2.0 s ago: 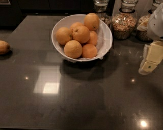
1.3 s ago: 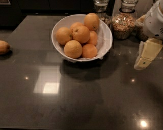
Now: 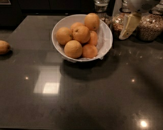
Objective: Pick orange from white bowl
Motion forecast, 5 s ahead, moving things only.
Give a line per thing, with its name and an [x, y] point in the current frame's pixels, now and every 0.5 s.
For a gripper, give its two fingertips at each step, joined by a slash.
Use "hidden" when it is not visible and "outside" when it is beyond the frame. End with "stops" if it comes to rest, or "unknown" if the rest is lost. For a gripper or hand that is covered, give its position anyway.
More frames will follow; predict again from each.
robot gripper: [121, 38]/[119, 0] [120, 37]/[117, 0] [116, 34]/[114, 0] [112, 31]/[110, 0] [108, 29]/[106, 0] [104, 27]/[101, 0] [100, 24]/[98, 0] [102, 28]/[100, 0] [99, 27]/[98, 0] [96, 25]/[95, 1] [94, 23]/[93, 5]

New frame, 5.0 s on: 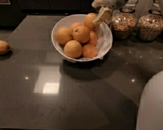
orange: [92, 22] [92, 22] [92, 22] [92, 22] [92, 22] [91, 21] [91, 21] [90, 20] [92, 18] [94, 16] [99, 16]
robot gripper: [94, 23]/[93, 5] [94, 25]/[93, 9] [93, 27]/[92, 9] [93, 28]/[91, 11] [92, 29]/[90, 11] [91, 30]/[89, 13] [91, 29]/[89, 13] [91, 29]/[89, 13] [92, 26]/[90, 11] [95, 24]/[92, 8] [100, 24]/[97, 7]

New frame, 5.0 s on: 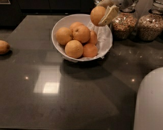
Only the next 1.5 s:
orange: [99, 16] [103, 23] [101, 32] [97, 40]
robot gripper: [100, 24]/[97, 7] [104, 31]/[101, 14] [101, 41]/[99, 23] [98, 49]/[96, 30]

